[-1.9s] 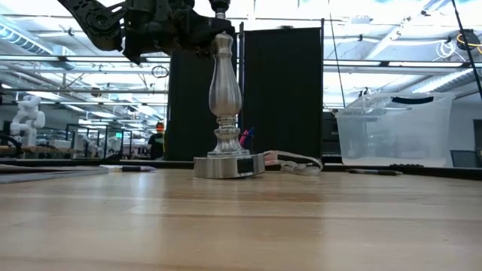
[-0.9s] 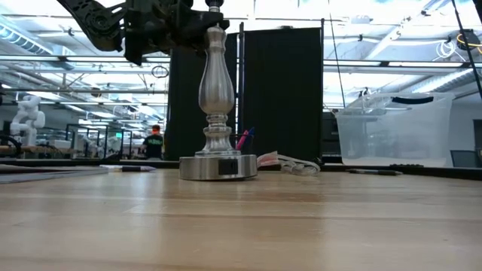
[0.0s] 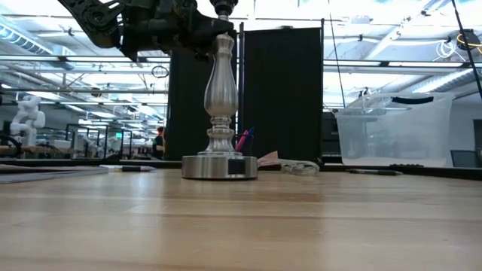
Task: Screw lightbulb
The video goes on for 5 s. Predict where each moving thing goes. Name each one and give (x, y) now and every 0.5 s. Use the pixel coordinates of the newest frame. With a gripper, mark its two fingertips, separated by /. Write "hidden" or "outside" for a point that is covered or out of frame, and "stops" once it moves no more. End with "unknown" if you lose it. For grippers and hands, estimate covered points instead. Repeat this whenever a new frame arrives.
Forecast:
left gripper: (233, 26)/(235, 34) (236, 32)/(235, 39) (238, 32)/(237, 40) (237, 31)/(237, 39) (233, 27)/(235, 35) (230, 23)/(234, 31) (227, 18)/(232, 27) (225, 15)/(231, 24) (226, 16)/(232, 24) (228, 17)/(233, 26) (234, 22)/(236, 30)

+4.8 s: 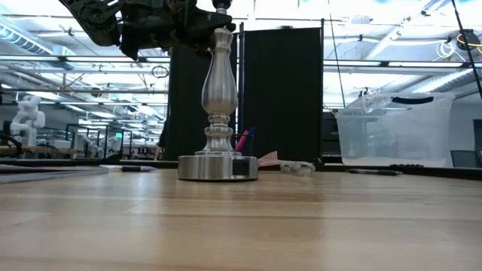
silver metal lamp: (219, 95) (226, 95) (229, 95) (229, 95) (227, 95) (225, 94) (226, 92) (226, 92) (227, 93) (229, 96) (230, 96)
left gripper: (231, 19)/(235, 27) (238, 26)/(239, 34) (240, 29)/(240, 37) (238, 27)/(239, 35) (233, 22)/(236, 30) (230, 17)/(235, 25) (228, 13)/(234, 21) (229, 13)/(234, 21) (231, 17)/(235, 24) (237, 27)/(238, 34) (239, 31)/(239, 39)

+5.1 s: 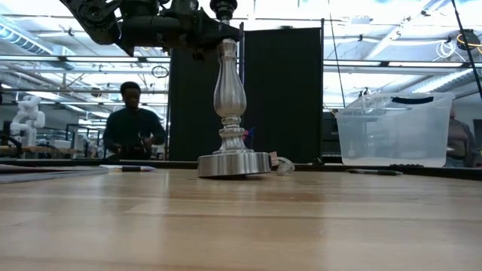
silver metal lamp: (230, 96) (230, 96) (230, 96) (229, 97) (227, 98) (222, 97) (219, 95) (218, 96) (219, 97) (222, 98) (224, 98)
left gripper: (240, 32)/(239, 39) (240, 32)/(239, 39) (240, 32)/(239, 39) (238, 30)/(238, 38) (236, 32)/(236, 39) (230, 25)/(233, 33) (225, 19)/(230, 27) (225, 21)/(230, 29) (228, 27)/(230, 36) (234, 33)/(233, 41) (236, 34)/(234, 41)

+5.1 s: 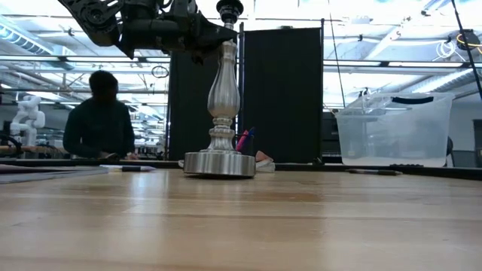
silver metal lamp: (224, 98) (224, 98) (223, 98) (222, 98) (221, 97) (221, 96) (216, 95) (211, 93) stops
left gripper: (236, 34)/(234, 41) (236, 33)/(234, 41) (233, 31)/(232, 39) (230, 30)/(231, 38) (229, 28)/(230, 35) (227, 22)/(230, 30) (222, 17)/(228, 25) (219, 11)/(227, 20) stops

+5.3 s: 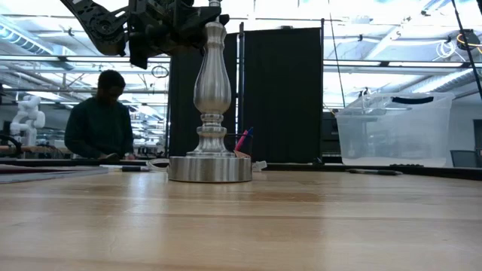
silver metal lamp: (212, 93) (219, 92) (230, 92) (234, 96) stops
left gripper: (221, 11)/(229, 19) (230, 15)/(235, 23) (243, 23)/(243, 31) (246, 27)/(244, 35) (246, 28)/(245, 36) (246, 28)/(245, 36) (246, 27)/(245, 36) (246, 27)/(245, 35) (246, 26)/(245, 35) (242, 30)/(240, 40) (239, 33)/(235, 46)

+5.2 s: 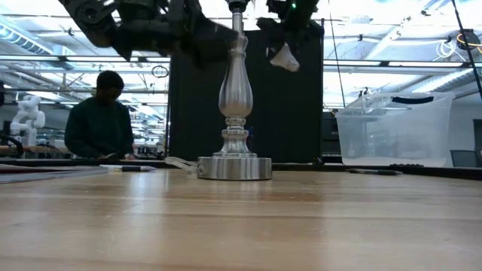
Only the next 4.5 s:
white light bulb: (282, 56) (305, 108) (322, 154) (317, 160) (319, 160) (320, 163) (316, 163) stops
left gripper: (237, 35)/(233, 48) (209, 14)/(213, 32) (163, 75)/(163, 90) (164, 115)/(159, 127) (163, 117)/(159, 129) (165, 113)/(160, 126) (168, 101)/(166, 116) (167, 75)/(165, 86) (154, 49)/(153, 51) (135, 55)/(133, 58)
right gripper: (269, 59)/(289, 58) (291, 114)/(312, 112) (306, 160)/(325, 158) (300, 166)/(321, 163) (300, 166)/(322, 163) (302, 169)/(325, 166) (292, 142)/(319, 143) (297, 87)/(315, 91) (327, 36)/(329, 38) (360, 47)/(362, 50)

